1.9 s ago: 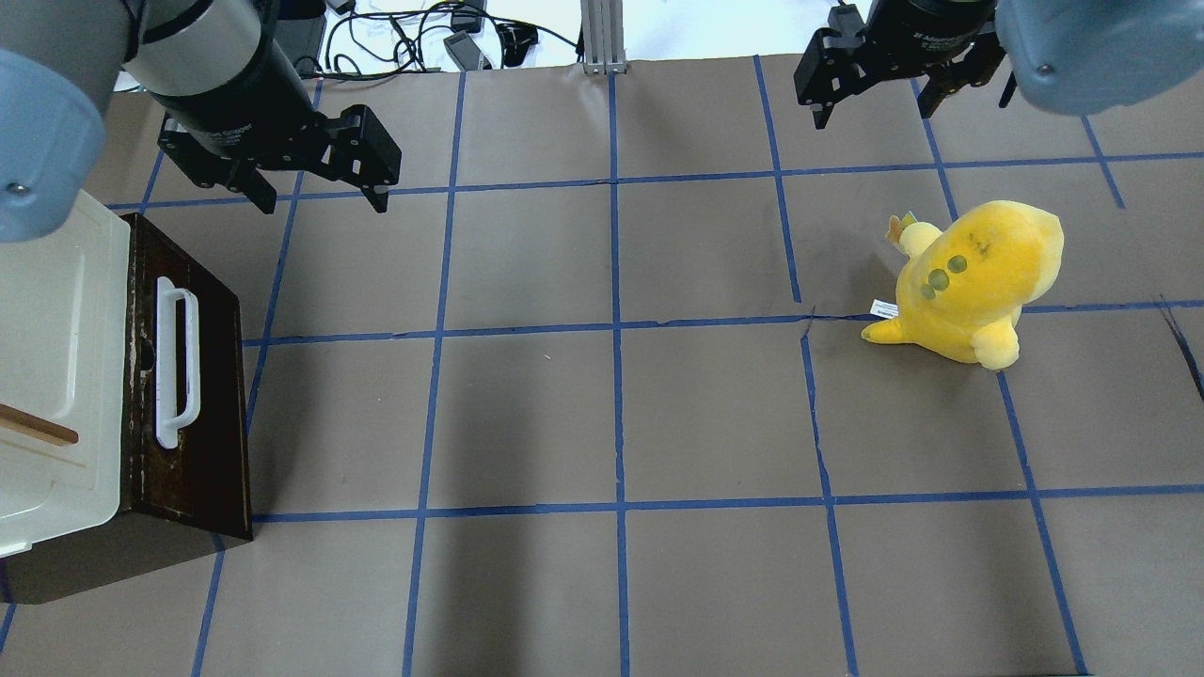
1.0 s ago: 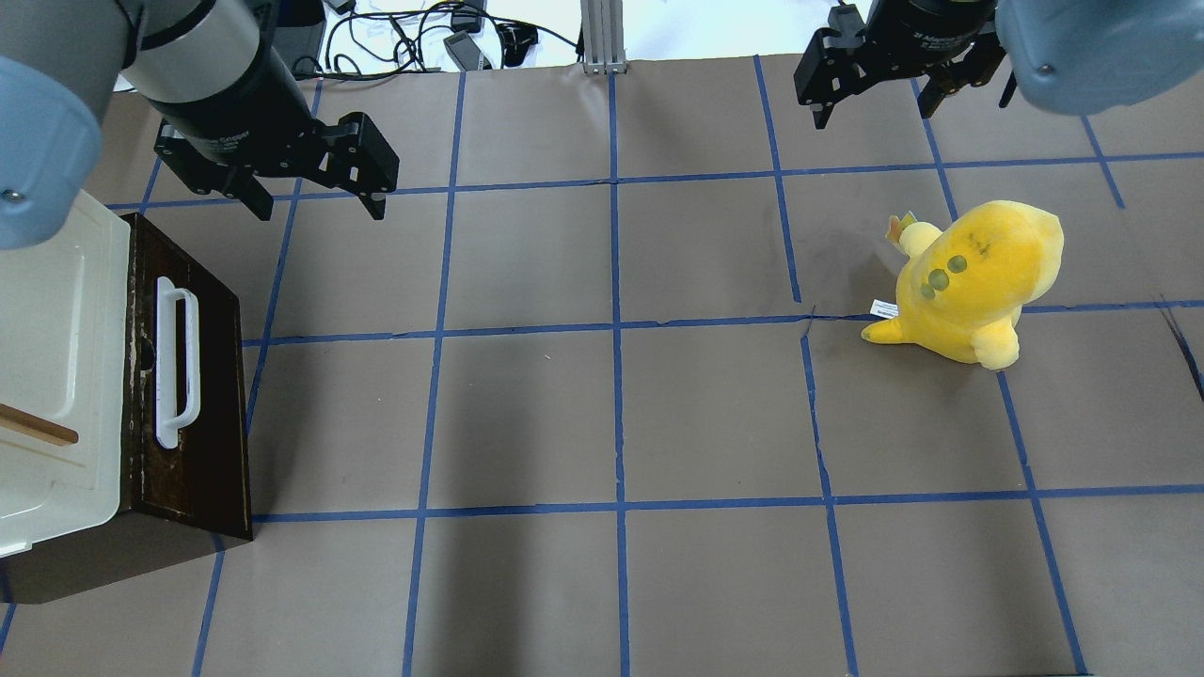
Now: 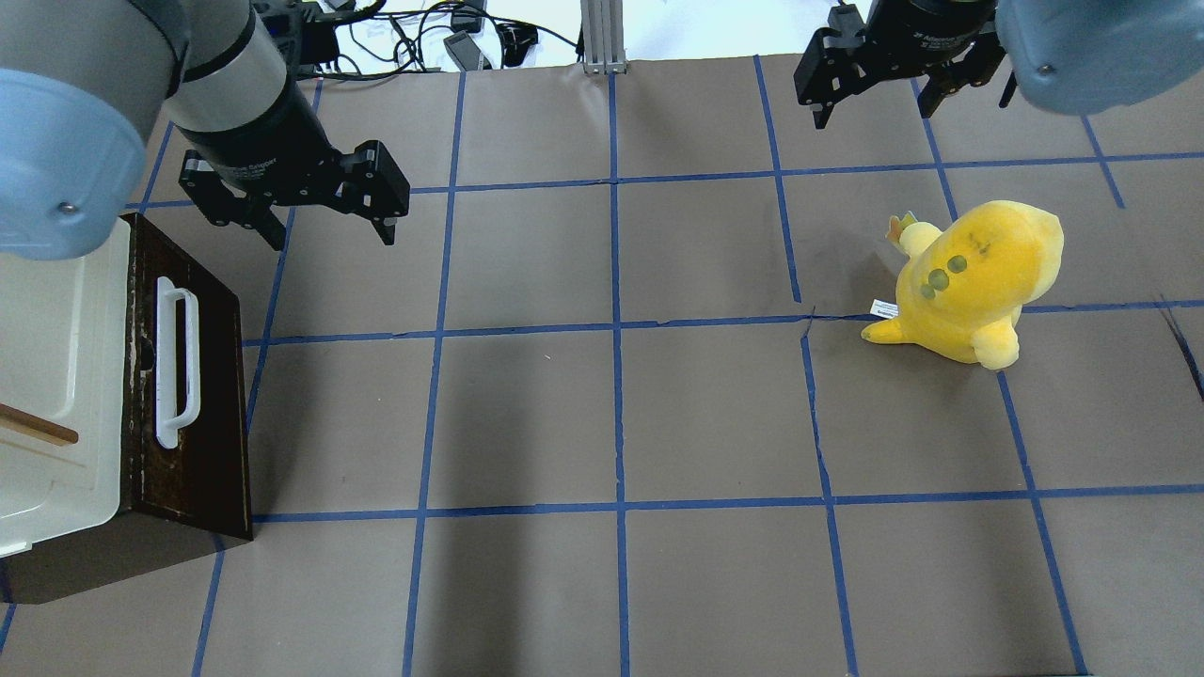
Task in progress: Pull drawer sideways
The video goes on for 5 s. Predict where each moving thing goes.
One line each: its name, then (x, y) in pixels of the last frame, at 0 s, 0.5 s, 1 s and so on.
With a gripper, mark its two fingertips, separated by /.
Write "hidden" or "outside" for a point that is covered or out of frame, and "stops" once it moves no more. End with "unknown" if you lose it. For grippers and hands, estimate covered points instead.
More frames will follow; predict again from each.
robot's left gripper: (287, 245)/(386, 238) (284, 312)/(381, 309) (240, 349)/(329, 365) (204, 343)/(277, 383) (203, 337)/(262, 384) (182, 336)/(237, 381) (164, 343)/(210, 380) (161, 351)/(194, 378) (163, 357)/(186, 375) (167, 361)/(185, 374) (173, 363)/(186, 373)

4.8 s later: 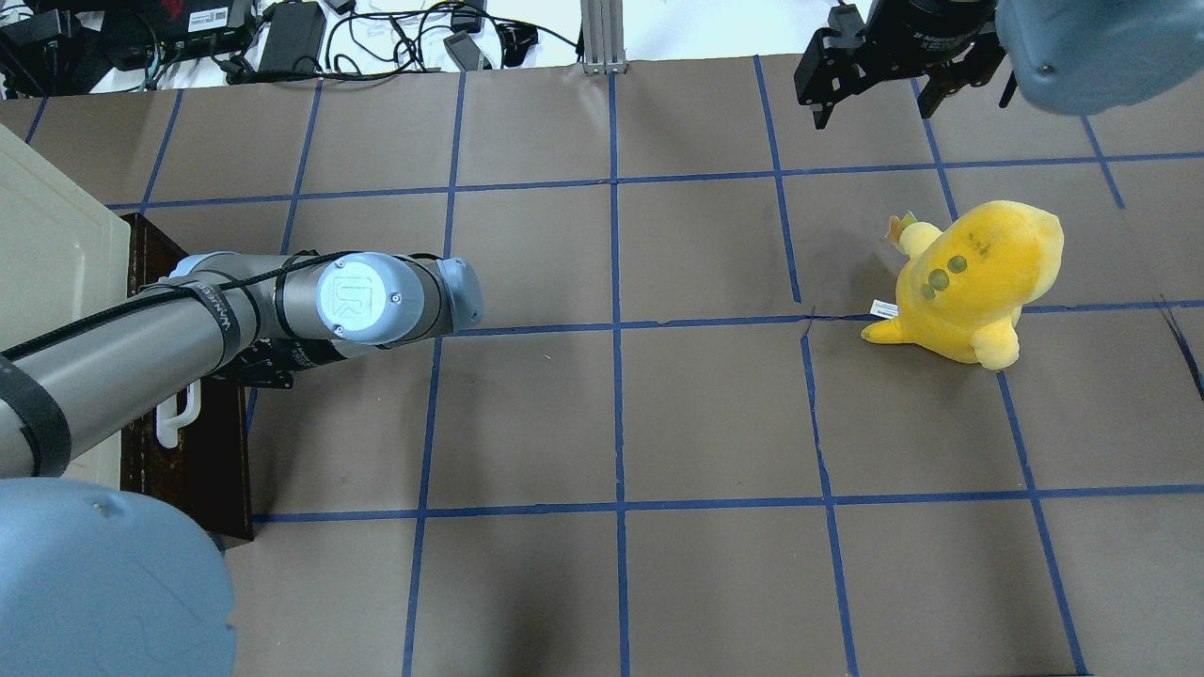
dark wooden drawer with white handle: (107, 374) (110, 374) (113, 374) (117, 372) (126, 372) (135, 371) (145, 370) (155, 369) (164, 368) (172, 368) (179, 367)
robot's left gripper: (171, 363)/(185, 373) (173, 363)/(186, 374) (177, 361)/(190, 372) (180, 360)/(193, 371) (191, 358)/(204, 369) (201, 355)/(213, 366) (216, 353)/(228, 364) (227, 349)/(238, 360) (230, 346)/(241, 357) (237, 344)/(248, 356) (248, 342)/(259, 354)

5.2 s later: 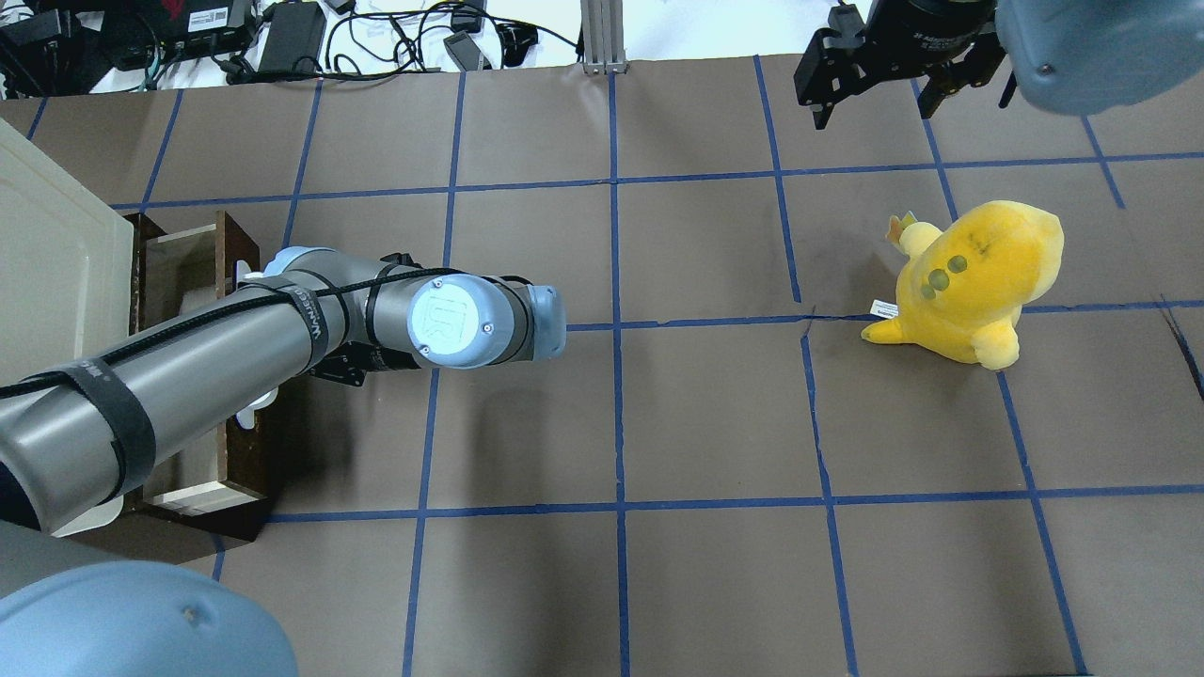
dark wooden drawer with white handle: (183, 367) (184, 367) (187, 365) (194, 365) (205, 363) stops
robot's left gripper: (251, 342)/(262, 353) (253, 339)/(264, 351) (255, 334)/(265, 345) (263, 334)/(273, 346) (277, 332)/(286, 344) (279, 331)/(289, 343) (275, 325)/(296, 350) (279, 304)/(334, 349) (286, 289)/(367, 321) (263, 286)/(360, 283) (256, 227)/(355, 204)

